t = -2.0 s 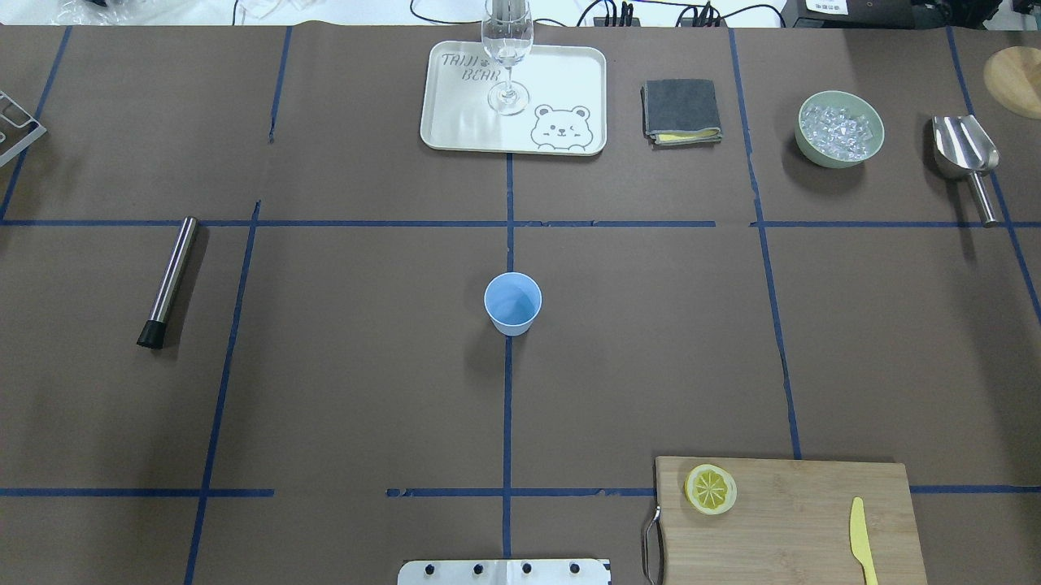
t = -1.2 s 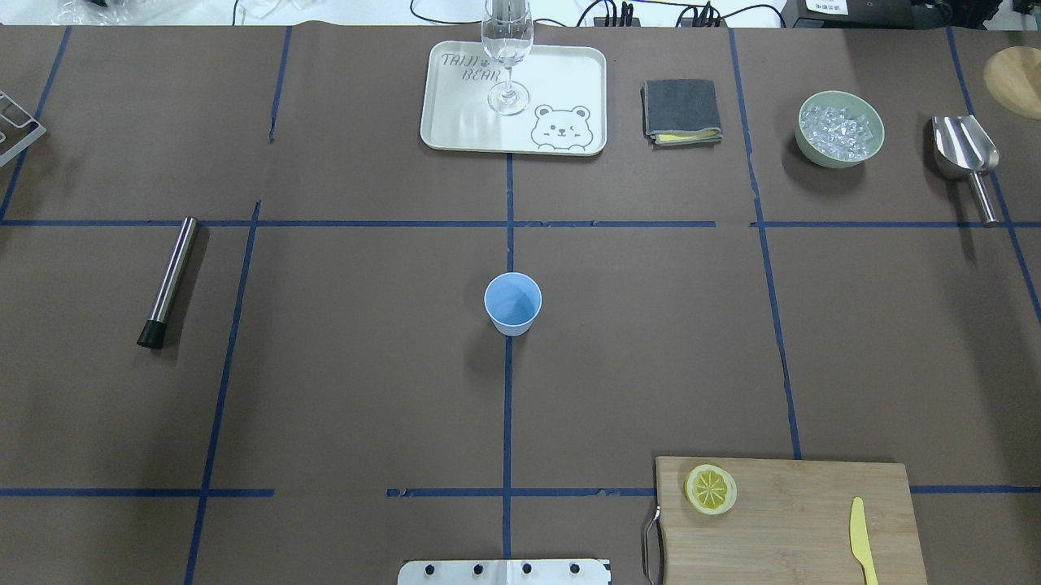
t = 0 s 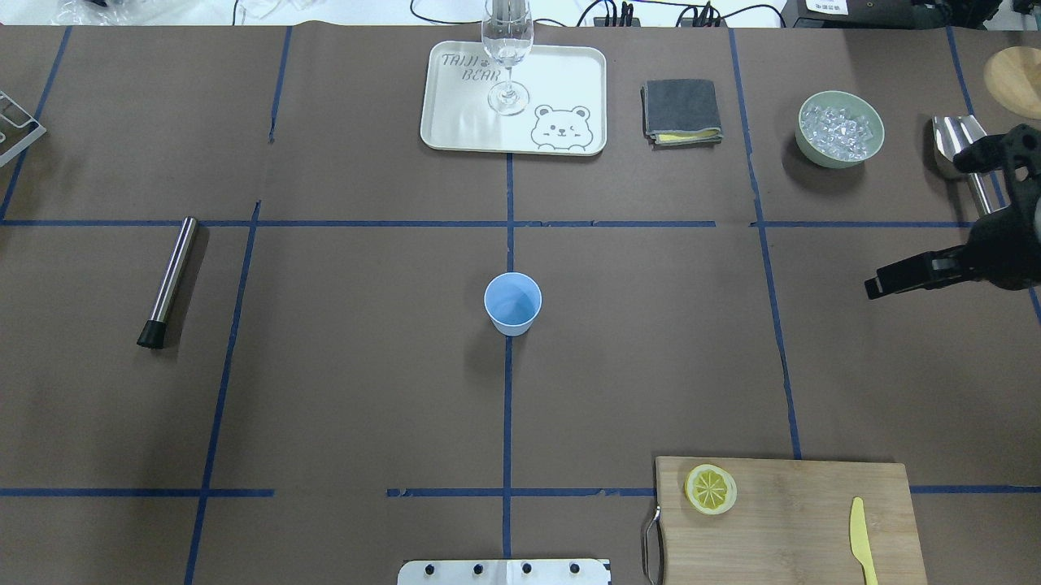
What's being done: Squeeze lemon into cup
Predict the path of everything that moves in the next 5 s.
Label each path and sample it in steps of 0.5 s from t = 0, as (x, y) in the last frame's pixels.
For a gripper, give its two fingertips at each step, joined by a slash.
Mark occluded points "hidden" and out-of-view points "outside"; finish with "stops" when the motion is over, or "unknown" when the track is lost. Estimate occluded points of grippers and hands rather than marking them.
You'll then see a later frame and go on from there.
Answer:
robot's right gripper: (869, 291)/(931, 281) (770, 365)/(837, 358) (715, 438)/(782, 430) (698, 474)/(764, 462) (684, 481)/(749, 468) (685, 487)/(749, 474) (687, 488)/(746, 475) (690, 489)/(737, 478) stops

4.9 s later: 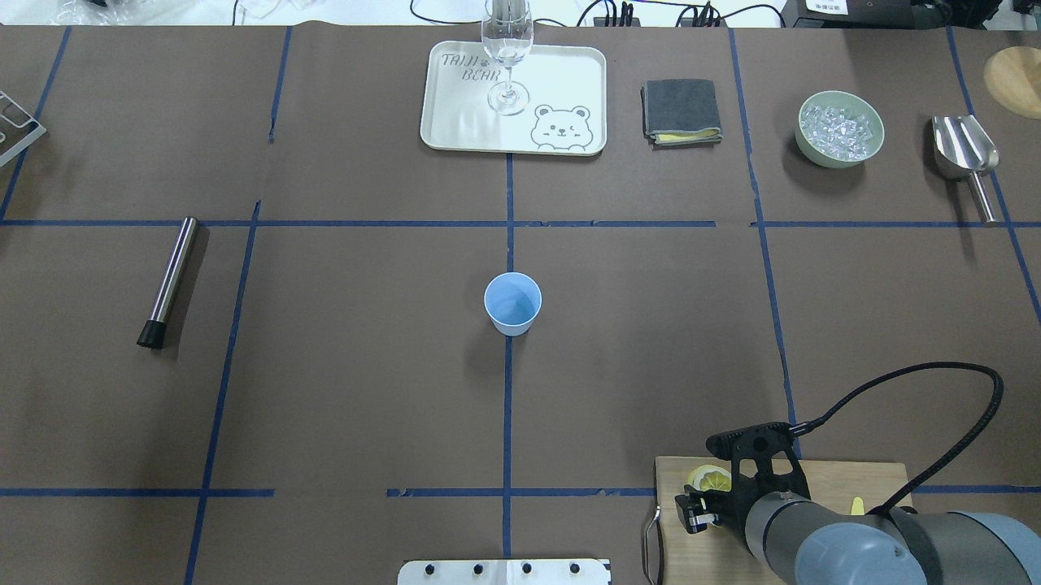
lemon slice: (711, 487) (711, 487) (711, 486) (713, 484) (714, 478) (713, 469) (703, 456) (650, 435) (606, 376) (568, 319) (537, 290)
robot's right gripper: (690, 492)/(737, 481) (690, 494)/(736, 483) (693, 492)/(731, 483) (695, 489)/(727, 482) (698, 484)/(727, 477) (699, 471)/(722, 466) (691, 458)/(716, 454) (636, 433)/(662, 430) (596, 368)/(622, 367) (559, 302)/(583, 302) (519, 267)/(542, 267)

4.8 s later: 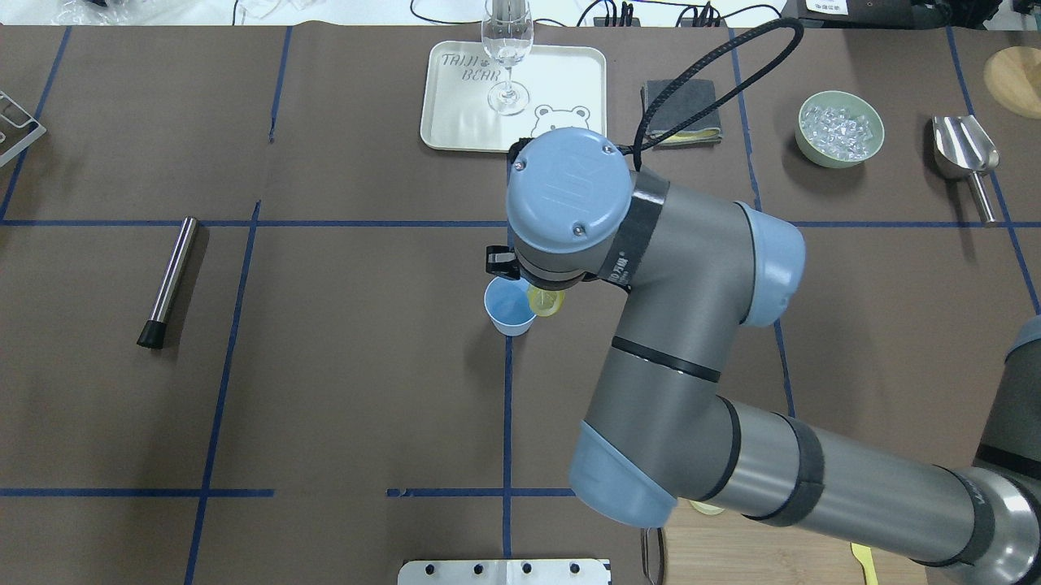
lemon slice: (547, 288) (525, 292) (515, 305) stops
robot's right gripper: (536, 277)/(559, 277) (510, 272)/(534, 272) (504, 299)/(529, 298) (503, 301)/(533, 300) (507, 289)/(535, 288) (506, 285)/(536, 285) (497, 285)/(542, 284) (498, 283)/(547, 281) (590, 241)/(656, 224) (823, 197)/(885, 175) (1039, 217)/outside

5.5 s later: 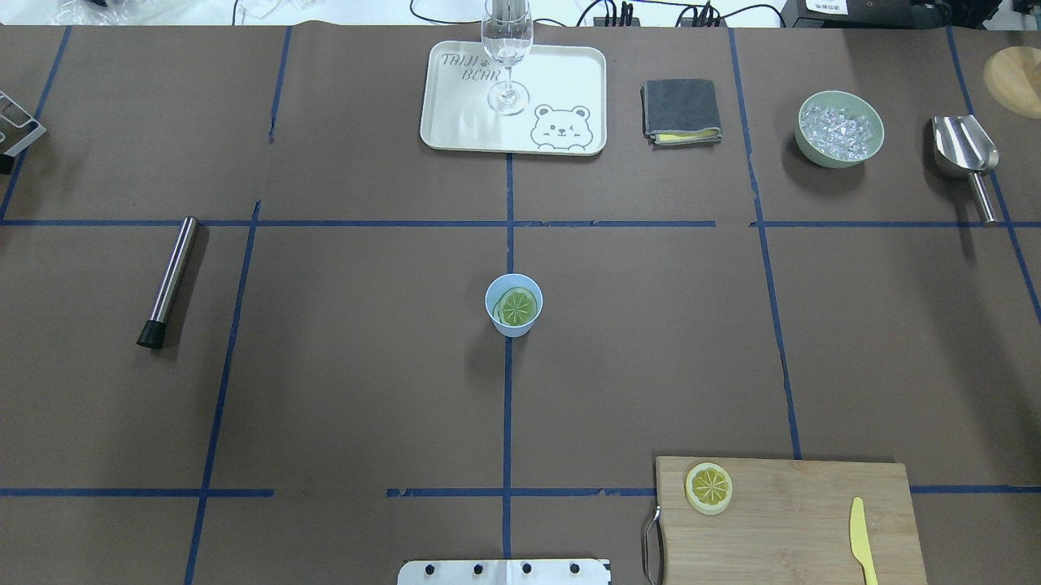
steel muddler with black tip: (167, 283) (167, 283) (167, 283) (167, 283) (167, 283) (167, 283) (167, 283) (171, 276) (183, 255) (220, 197) (267, 156)
robot's left gripper: outside/(15, 166) (56, 196)/(109, 208) (129, 223)/(155, 226) (167, 233)/(193, 235) (176, 244)/(200, 249) (174, 246)/(198, 251) (174, 248)/(197, 253) (174, 250)/(193, 254) (194, 227)/(209, 232) (245, 150)/(257, 164) (277, 116)/(286, 135)

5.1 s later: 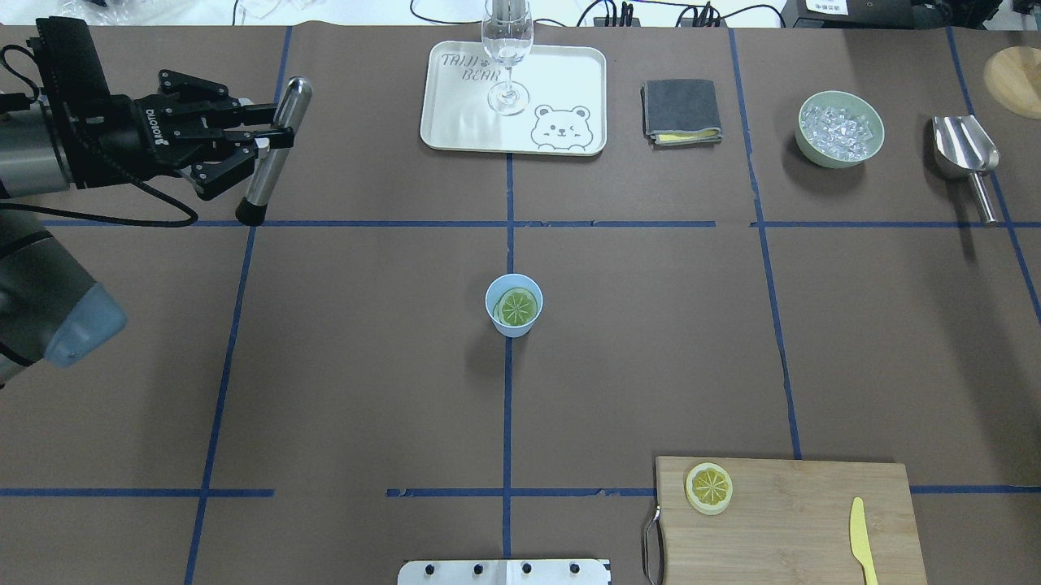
steel muddler with black tip: (273, 151) (375, 154) (453, 213) (484, 243) (506, 248) (516, 250) (520, 260) (520, 267) (523, 256) (527, 245) (522, 235)
robot's left gripper: (286, 115)/(294, 135) (385, 114)/(392, 138) (458, 184)/(467, 204) (484, 212)/(496, 231) (504, 218)/(517, 236) (518, 216)/(531, 233) (523, 230)/(536, 246) (521, 245)/(534, 261) (524, 246)/(538, 262) (531, 228)/(545, 245) (523, 202)/(538, 217)

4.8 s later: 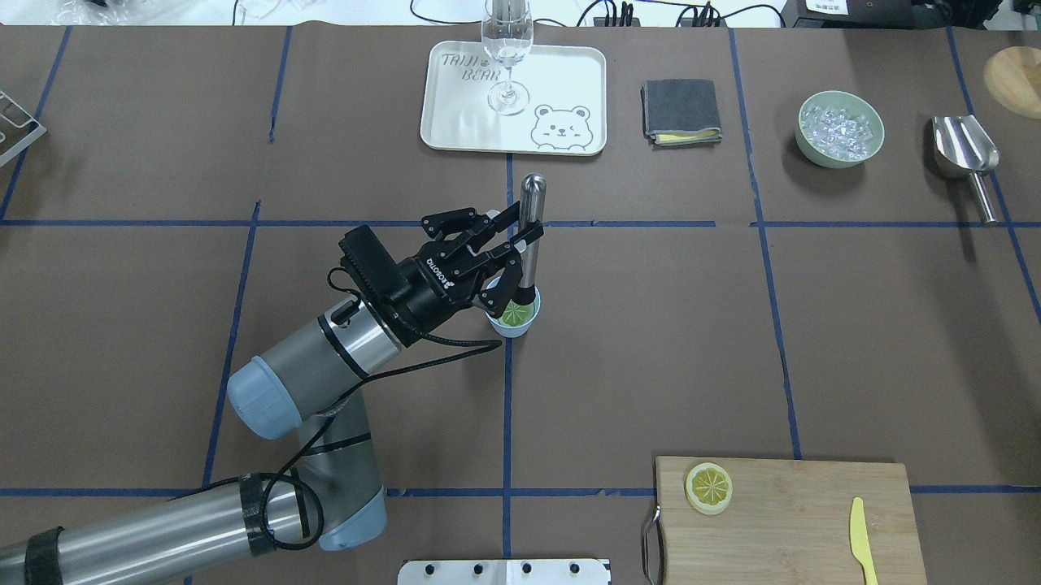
steel muddler with black tip: (529, 239) (514, 230) (467, 220) (334, 210) (217, 226) (197, 254) (181, 281) (187, 300) stops
robot's left gripper: (528, 209)/(543, 225) (516, 199)/(530, 215) (480, 182)/(494, 197) (352, 168)/(366, 181) (234, 189)/(250, 198) (190, 223)/(209, 225) (172, 245)/(192, 246) (189, 268)/(208, 270) (193, 270)/(211, 272) (190, 270)/(213, 273) (172, 263)/(231, 272)

